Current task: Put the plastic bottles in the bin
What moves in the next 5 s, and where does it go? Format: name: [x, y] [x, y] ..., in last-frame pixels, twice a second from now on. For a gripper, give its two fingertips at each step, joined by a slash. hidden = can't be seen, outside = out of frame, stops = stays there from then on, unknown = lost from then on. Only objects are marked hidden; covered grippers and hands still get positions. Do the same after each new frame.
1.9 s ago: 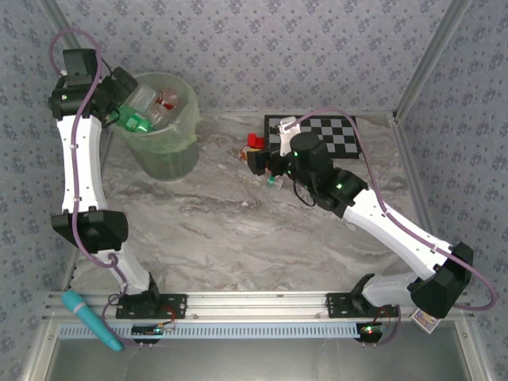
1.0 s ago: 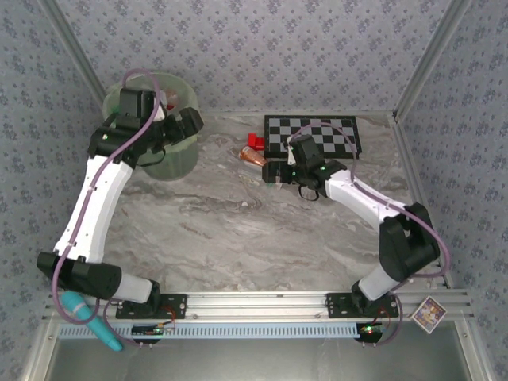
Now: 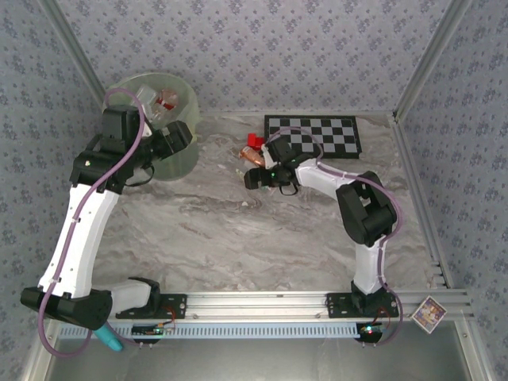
clear plastic bottle with green label: [254, 177] [251, 179] [250, 179] [235, 165] [221, 154] [215, 153] [217, 151] [190, 132] [153, 106] [145, 99] [157, 104]
robot's left gripper: [156, 148]/[184, 134] [156, 148]/[184, 134] [153, 151]/[181, 136] [162, 153]/[185, 137] [187, 148]/[202, 135] [200, 148]/[213, 139] [209, 148]/[218, 143] [179, 126]/[189, 118] [129, 95]/[144, 87] [123, 84]/[140, 80] [140, 90]/[155, 86]
robot's right gripper: [249, 183]/[271, 180] [249, 192]/[267, 188] [247, 199]/[257, 195] [241, 185]/[250, 181] [225, 176]/[234, 171] [217, 178]/[226, 173] [217, 180]/[230, 174] [230, 177]/[255, 167] [250, 170]/[276, 163] [257, 161]/[282, 155] [260, 160]/[286, 156]

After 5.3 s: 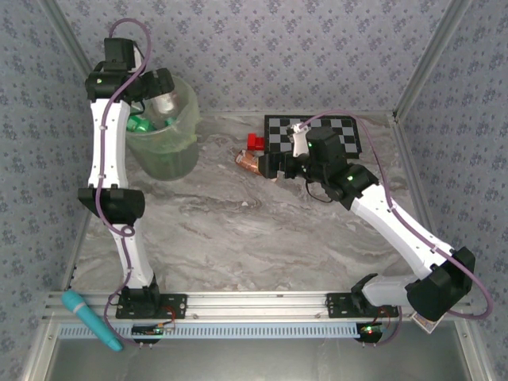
orange-brown labelled bottle: [253, 164] [253, 164] [253, 164] [252, 165] [250, 167] [248, 169] [245, 175] [235, 154] [221, 145] [212, 149] [203, 148]
robot's left gripper: [135, 94]/[164, 84] [134, 90]/[162, 78] [159, 108]/[186, 97] [138, 146]/[168, 133] [124, 158]/[155, 144] [126, 158]/[157, 144] [123, 158]/[152, 141] [147, 137]/[166, 120] [183, 138]/[199, 126] [199, 140]/[214, 131] [200, 137]/[211, 130]
robot's right gripper: [261, 160]/[287, 155] [261, 160]/[286, 156] [266, 165]/[291, 165] [256, 165]/[279, 165] [252, 176]/[272, 174] [254, 184]/[266, 181] [252, 193]/[259, 191] [243, 171]/[251, 168] [229, 168]/[237, 164] [220, 174]/[228, 168] [214, 180]/[240, 161]

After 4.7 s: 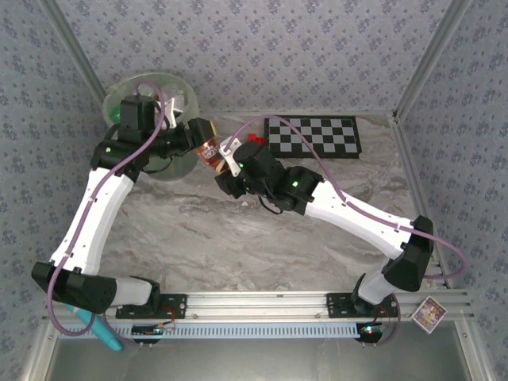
orange-brown labelled bottle: [210, 152] [198, 146] [162, 119] [140, 102] [146, 97] [149, 99] [151, 110] [153, 116] [156, 116] stops
robot's left gripper: [201, 139]/[214, 131] [188, 132]/[199, 124] [139, 107]/[149, 95] [111, 84]/[130, 79] [123, 77]/[143, 80] [137, 70]/[155, 79] [136, 76]/[167, 92] [128, 73]/[165, 85] [123, 89]/[158, 94] [129, 101]/[161, 106] [130, 102]/[161, 107]
robot's right gripper: [221, 175]/[230, 168] [220, 176]/[248, 157] [238, 164]/[267, 150] [247, 155]/[276, 144] [249, 154]/[277, 143] [247, 150]/[276, 140] [246, 151]/[274, 141] stops

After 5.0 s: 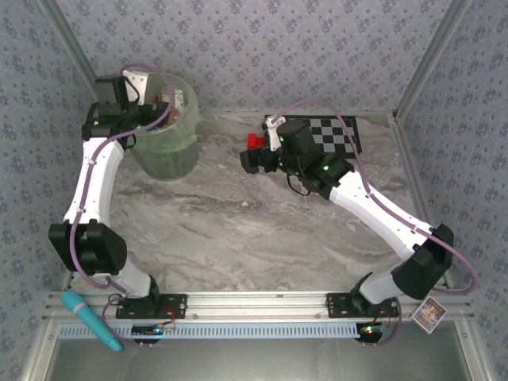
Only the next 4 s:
robot's left gripper: [130, 103]/[161, 107] [122, 84]/[156, 87] [131, 105]/[162, 108] [123, 94]/[156, 92] [127, 141]/[159, 135] [128, 205]/[157, 195] [132, 193]/[160, 186] [141, 192]/[168, 188] [142, 183]/[169, 180]
robot's right gripper: [246, 154]/[274, 145] [246, 155]/[274, 146] [248, 156]/[277, 148] [250, 156]/[279, 147] [265, 158]/[294, 152] [303, 166]/[334, 165] [343, 184]/[374, 187] [348, 184]/[376, 189] [341, 180]/[369, 182]

